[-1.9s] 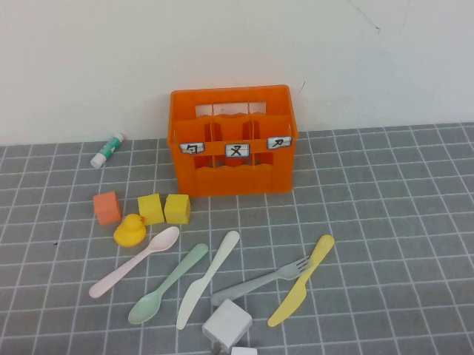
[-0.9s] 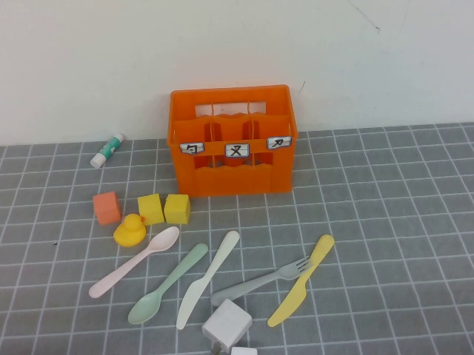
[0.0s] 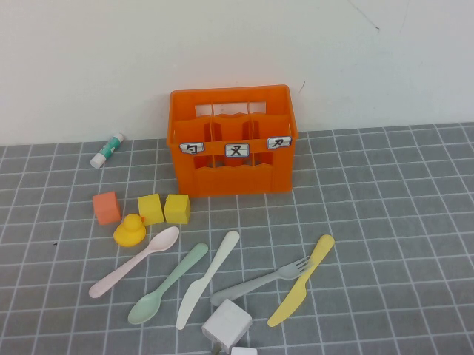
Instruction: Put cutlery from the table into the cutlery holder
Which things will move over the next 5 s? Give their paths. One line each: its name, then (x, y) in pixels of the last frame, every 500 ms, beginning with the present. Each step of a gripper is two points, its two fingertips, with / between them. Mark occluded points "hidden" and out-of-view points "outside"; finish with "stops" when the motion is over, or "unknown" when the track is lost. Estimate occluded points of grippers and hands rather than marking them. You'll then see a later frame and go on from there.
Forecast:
pink spoon: (136, 261) (136, 261) (136, 261) (136, 261) (136, 261) (136, 261) (136, 261) (138, 265) (129, 244) (118, 128) (123, 58)
robot's left gripper: outside outside outside (78, 235)/(89, 244) (110, 236)/(135, 257) (132, 249)/(152, 269) (140, 251)/(155, 266) (145, 257)/(156, 266) (140, 270)/(144, 274) (124, 119)/(131, 122) (89, 12)/(97, 11)

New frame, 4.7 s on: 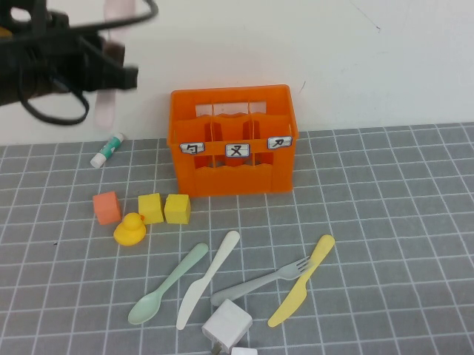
pink spoon: (113, 56) (130, 59) (157, 67) (190, 103) (202, 141) (202, 139) stops
green spoon: (167, 285) (167, 285) (167, 285) (167, 285) (167, 285) (167, 285) (167, 285) (167, 285) (165, 285) (161, 285) (156, 139)
robot's left gripper: (119, 50)/(127, 52) (104, 44)/(111, 42) (173, 51)/(179, 51) (184, 82)/(197, 82) (173, 53)/(188, 54) (115, 153)/(115, 153) (155, 258)/(163, 264) (166, 271)/(187, 285) (179, 275)/(195, 290) (176, 283)/(182, 289) (173, 115)/(181, 120)

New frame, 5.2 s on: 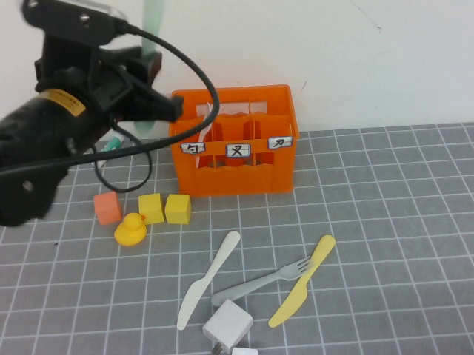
green spoon: (150, 61) (165, 64) (176, 77) (185, 94) (186, 130) (187, 152) stops
robot's left gripper: (157, 60)/(167, 63) (168, 60)/(178, 60) (193, 74)/(202, 74) (183, 82)/(196, 83) (156, 45)/(163, 46) (78, 151)/(79, 152) outside outside outside outside outside

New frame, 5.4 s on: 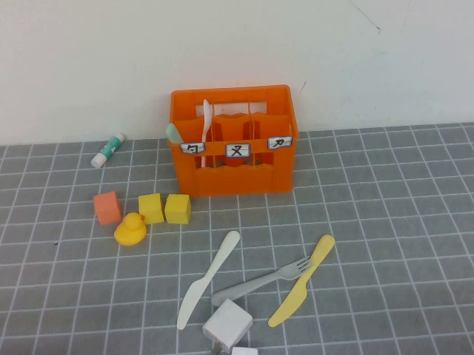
robot's right gripper: outside outside outside outside (363, 296)/(363, 295) (299, 313)/(293, 304) (283, 276)/(273, 251) (277, 293)/(256, 260) (245, 298)/(225, 269) (239, 306)/(223, 277) (250, 294)/(235, 265)

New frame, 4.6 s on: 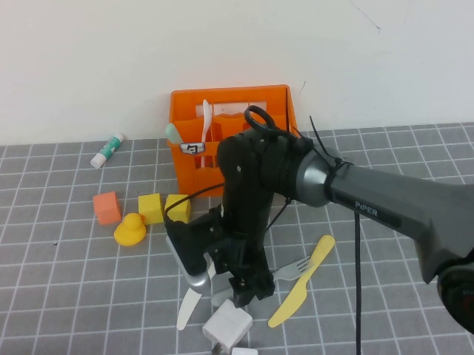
gray fork: (262, 281) (262, 281) (262, 281) (258, 281) (247, 197) (237, 113) (229, 49) (232, 65) (235, 89) (238, 118) (242, 147)
robot's right gripper: (239, 303)/(222, 274) (247, 291)/(234, 262) (247, 302)/(235, 274) (236, 293)/(232, 282) (211, 244)/(212, 231) (184, 117)/(195, 108) (231, 16)/(245, 12) (233, 38)/(246, 34) (227, 73)/(244, 70) (216, 78)/(236, 66) (230, 249)/(222, 228)

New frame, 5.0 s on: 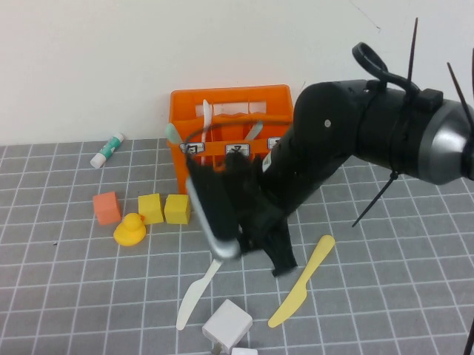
robot's right gripper: (230, 249)/(222, 228) (255, 278)/(236, 267) (229, 253)/(212, 244) (221, 264)/(205, 255) (224, 272)/(209, 263) (220, 273)/(214, 268) (200, 245)/(200, 245) (224, 264)/(217, 251) (226, 282)/(217, 265) (225, 281)/(220, 268) (224, 278)/(222, 268)

